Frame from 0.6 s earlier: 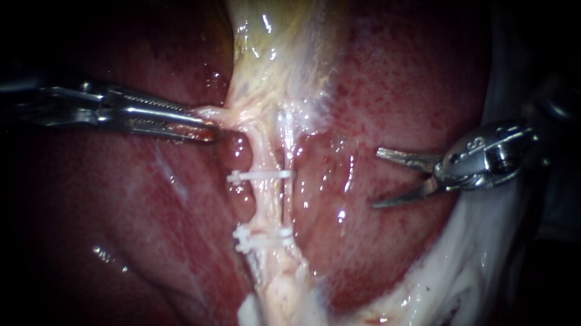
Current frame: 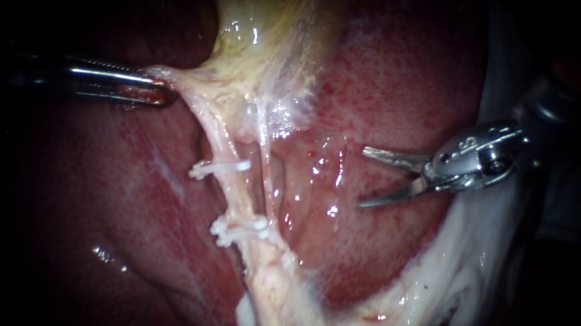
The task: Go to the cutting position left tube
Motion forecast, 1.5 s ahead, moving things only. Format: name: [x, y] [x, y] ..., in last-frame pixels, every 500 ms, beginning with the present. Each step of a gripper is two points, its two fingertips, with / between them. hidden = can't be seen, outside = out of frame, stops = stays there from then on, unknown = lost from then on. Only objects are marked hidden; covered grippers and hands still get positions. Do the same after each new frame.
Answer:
left gripper: [172, 85]/[169, 99] [178, 89]/[174, 103] [180, 91]/[176, 105] [182, 94]/[178, 107]
right gripper: [363, 150]/[359, 205] [287, 172]/[282, 225] [271, 183]/[265, 230] [255, 194]/[247, 236]

